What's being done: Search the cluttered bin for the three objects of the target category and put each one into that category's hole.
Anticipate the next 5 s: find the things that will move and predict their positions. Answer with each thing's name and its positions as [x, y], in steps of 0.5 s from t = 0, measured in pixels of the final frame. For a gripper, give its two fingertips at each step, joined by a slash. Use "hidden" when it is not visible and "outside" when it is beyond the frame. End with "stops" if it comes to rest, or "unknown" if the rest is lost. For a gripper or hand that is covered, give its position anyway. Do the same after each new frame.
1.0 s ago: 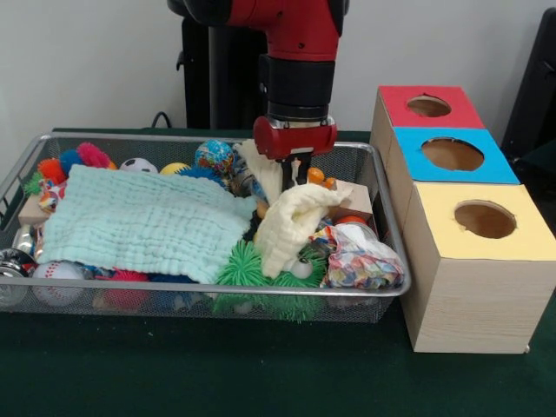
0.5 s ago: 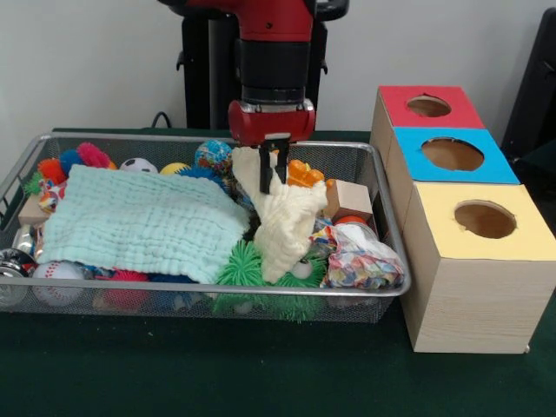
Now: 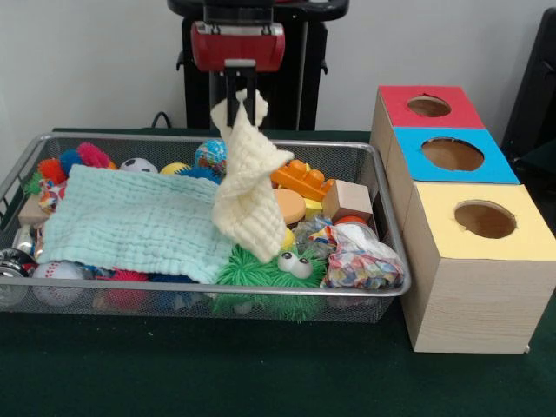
pale yellow cloth: [248, 184] [228, 142] [248, 135] [237, 133] [219, 130] [201, 124] [201, 117] [205, 109] [169, 92] [134, 78] [108, 75]
gripper: [242, 136]/[242, 136] [229, 85]/[229, 85] [242, 76]/[242, 76] [233, 72]/[233, 72] [209, 75]/[209, 75] [188, 67]/[188, 67] [188, 62]/[188, 62] [195, 55]/[195, 55] [162, 28]/[162, 28] [112, 14]/[112, 14] [86, 15]/[86, 15]

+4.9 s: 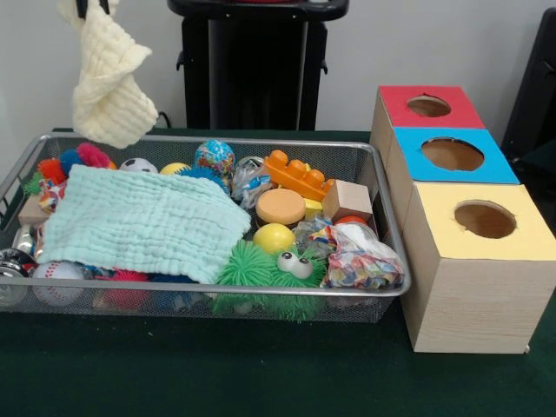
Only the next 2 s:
pale yellow cloth: [111, 76] [94, 74] [90, 181] stops
gripper: [92, 16]/[92, 16] [70, 11]/[70, 11] [74, 3]/[35, 6] outside outside

